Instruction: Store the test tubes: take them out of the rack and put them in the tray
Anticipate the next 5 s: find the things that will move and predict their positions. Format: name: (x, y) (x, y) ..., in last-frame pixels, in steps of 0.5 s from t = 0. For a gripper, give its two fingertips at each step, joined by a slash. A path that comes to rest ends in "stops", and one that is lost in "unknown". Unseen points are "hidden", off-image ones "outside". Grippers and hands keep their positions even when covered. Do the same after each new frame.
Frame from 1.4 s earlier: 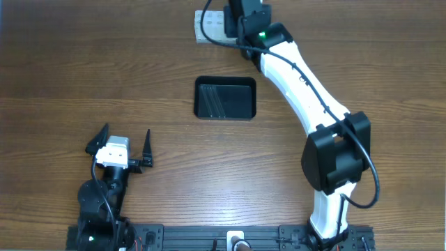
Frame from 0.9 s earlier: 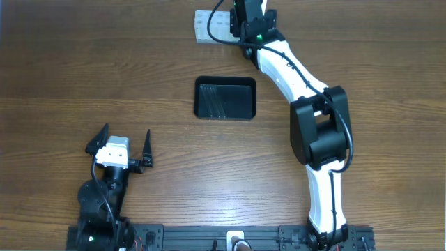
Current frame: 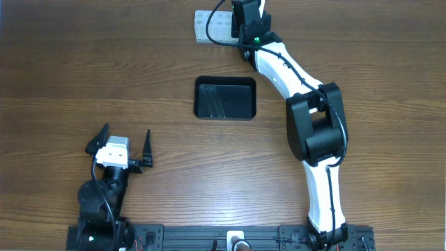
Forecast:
clear test tube: hidden hidden hidden hidden (242, 87) (241, 99) (240, 101) (243, 102) stops
right gripper: (247, 19)/(252, 18) (247, 18)/(252, 17) (250, 16)/(254, 16) (248, 34)/(253, 33) (240, 81)/(245, 79) (240, 90)/(244, 88) (238, 91)/(244, 89) (240, 64)/(256, 60) (266, 15)/(301, 12) (309, 36)/(353, 38) (323, 93)/(365, 103)

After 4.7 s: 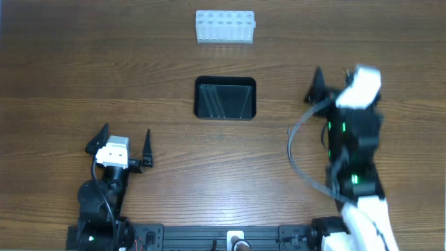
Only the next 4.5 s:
right gripper: (318, 66)/(362, 71) (327, 112)/(367, 125) (327, 118)/(367, 131) (324, 122)/(364, 134) (317, 124)/(359, 130) (311, 125)/(354, 128) stops

